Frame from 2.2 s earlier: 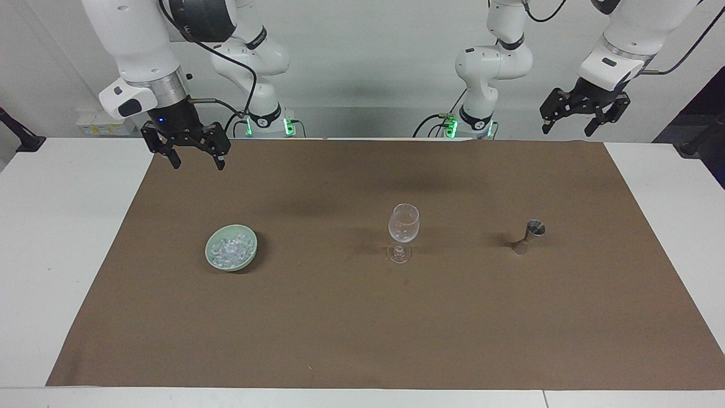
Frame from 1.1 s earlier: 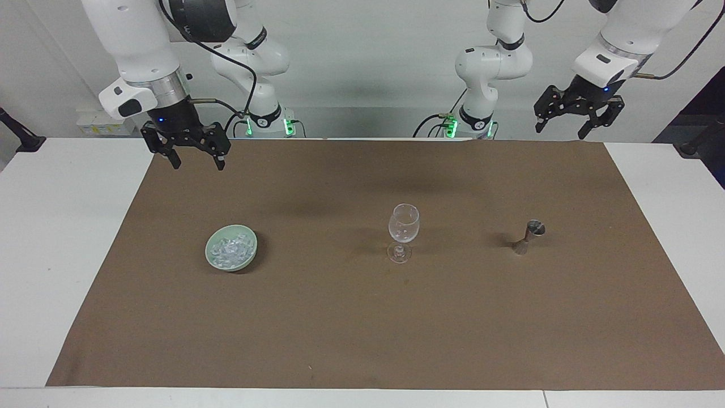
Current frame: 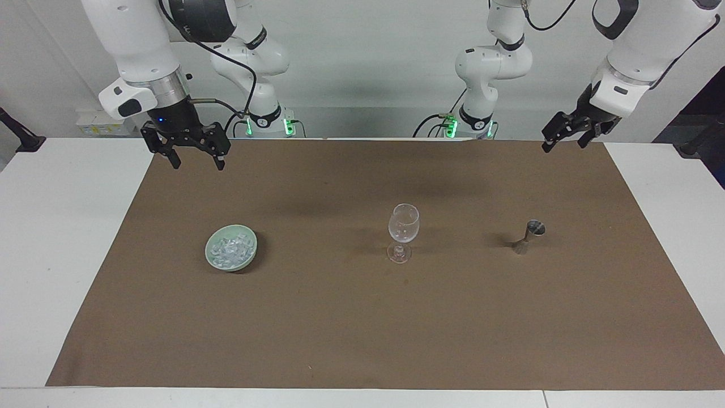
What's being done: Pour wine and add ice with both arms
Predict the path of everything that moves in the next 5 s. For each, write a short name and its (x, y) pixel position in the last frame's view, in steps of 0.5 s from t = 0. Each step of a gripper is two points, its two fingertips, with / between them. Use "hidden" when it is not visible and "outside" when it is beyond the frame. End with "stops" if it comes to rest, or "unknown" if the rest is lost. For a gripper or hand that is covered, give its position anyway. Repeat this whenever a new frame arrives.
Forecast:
robot's left gripper: (548, 148)/(581, 144) (552, 184)/(570, 168) (563, 210)/(560, 186) (571, 236)/(558, 208) (569, 256)/(553, 228) (553, 257)/(539, 230) (542, 254)/(529, 228) (535, 253)/(522, 227) (532, 250)/(521, 226) (526, 247)/(518, 230) (522, 242)/(519, 235)

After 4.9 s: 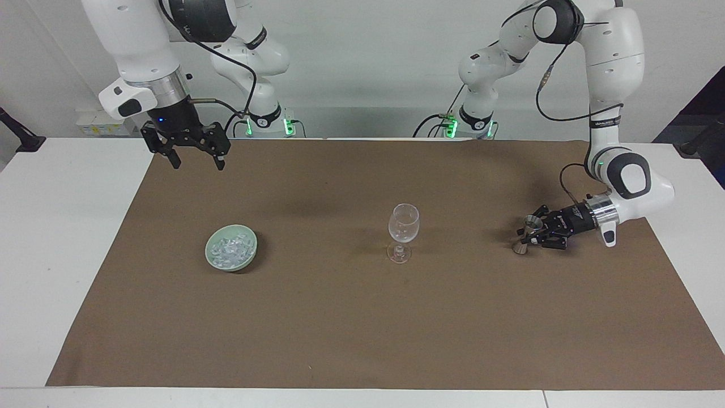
metal jigger: (527, 235) (527, 234) (527, 233) (530, 231) (524, 221) (509, 211) (462, 207) (446, 212) (434, 214) (429, 215) (428, 216)
robot's left gripper: (523, 243)/(519, 234) (522, 242)/(519, 235) (525, 240)/(522, 234) (521, 233)/(518, 226) (513, 226)/(509, 219) (486, 217)/(483, 210) (455, 218)/(452, 210) (442, 225)/(438, 217) (428, 226)/(425, 219) stops

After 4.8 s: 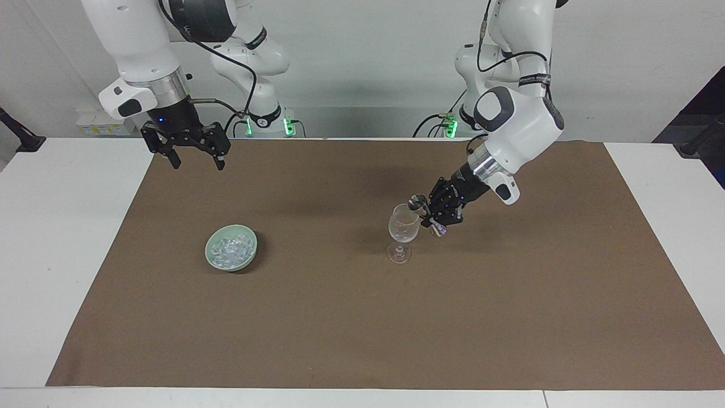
robot's left gripper: (425, 226)/(423, 219) (427, 227)/(426, 221) (434, 230)/(433, 224) stops

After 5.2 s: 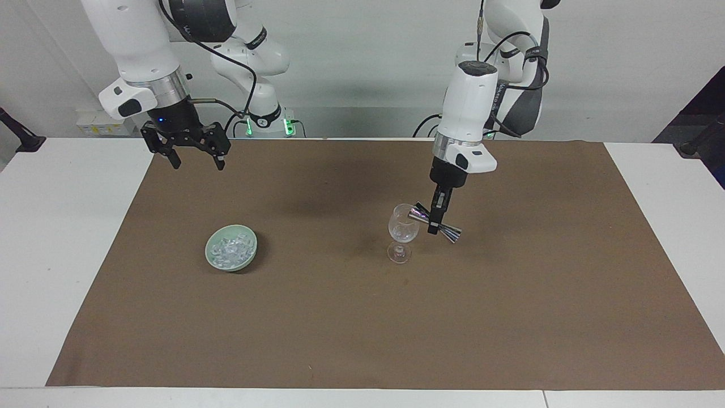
robot's left gripper: (434, 234)/(435, 229) (434, 234)/(436, 230) (436, 234)/(438, 229) (434, 233)/(438, 228) (434, 232)/(438, 228) (437, 233)/(441, 229) (437, 237)/(441, 233) (438, 238)/(442, 234) (438, 238)/(442, 234) (436, 240)/(439, 235) (450, 241)/(448, 234)

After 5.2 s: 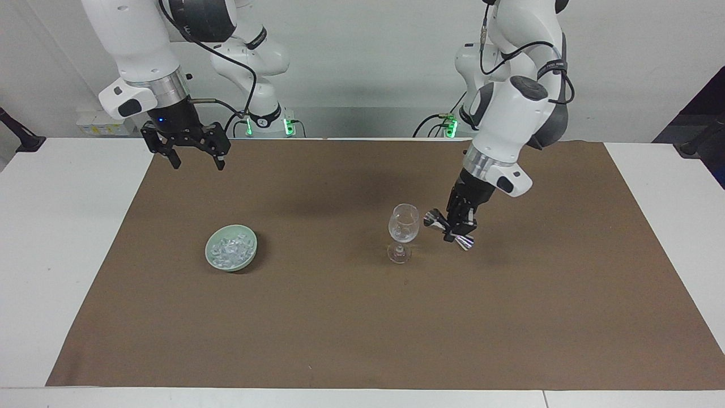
metal jigger: (449, 229) (491, 236) (518, 236) (525, 234) (527, 237) stops
robot's left gripper: (464, 244)/(460, 237) (500, 251)/(493, 243) (513, 249)/(507, 241) (521, 243)/(515, 236) (523, 249)/(518, 242) (520, 251)/(515, 244) (524, 254)/(514, 241) (533, 258)/(513, 232) (535, 255)/(516, 230) (545, 243)/(529, 218) (574, 235)/(562, 211)
robot's right gripper: (179, 166)/(220, 167) (180, 166)/(221, 167) (181, 165)/(222, 167) (181, 165)/(223, 166) (178, 166)/(219, 168) (181, 191)/(220, 193) (201, 224)/(236, 226) (207, 229)/(242, 230) (210, 235)/(242, 236) (212, 247)/(242, 247) (216, 248)/(242, 248)

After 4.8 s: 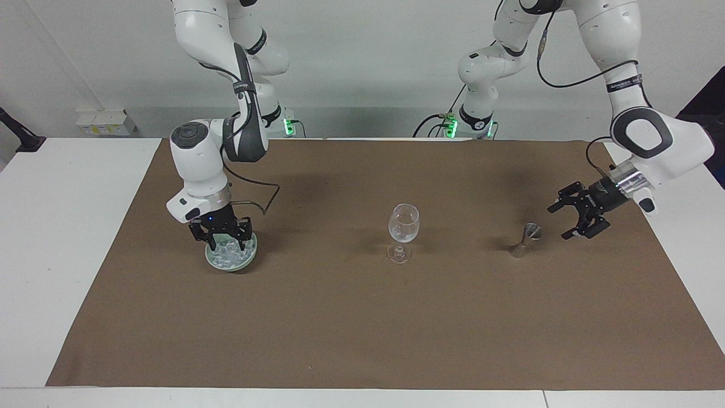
clear ice cube: (231, 247) (231, 247) (231, 247) (231, 247) (230, 246) (229, 236) (236, 207) (261, 188) (306, 182) (356, 189) (395, 209)
robot's left gripper: (563, 237)/(549, 213) (585, 231)/(580, 211) (586, 218)/(604, 208) (568, 208)/(601, 205) (553, 185)/(591, 186) (560, 157)/(600, 159) (556, 146)/(596, 149) (553, 145)/(594, 148) (553, 135)/(592, 138) stops
robot's right gripper: (215, 248)/(242, 248) (217, 248)/(242, 247) (222, 249)/(239, 248) (224, 248)/(239, 247) (227, 248)/(237, 248) (226, 236)/(236, 236) (229, 203)/(239, 203) (268, 186)/(279, 185) (313, 180)/(323, 179) (362, 188)/(373, 187) (401, 213)/(412, 212)

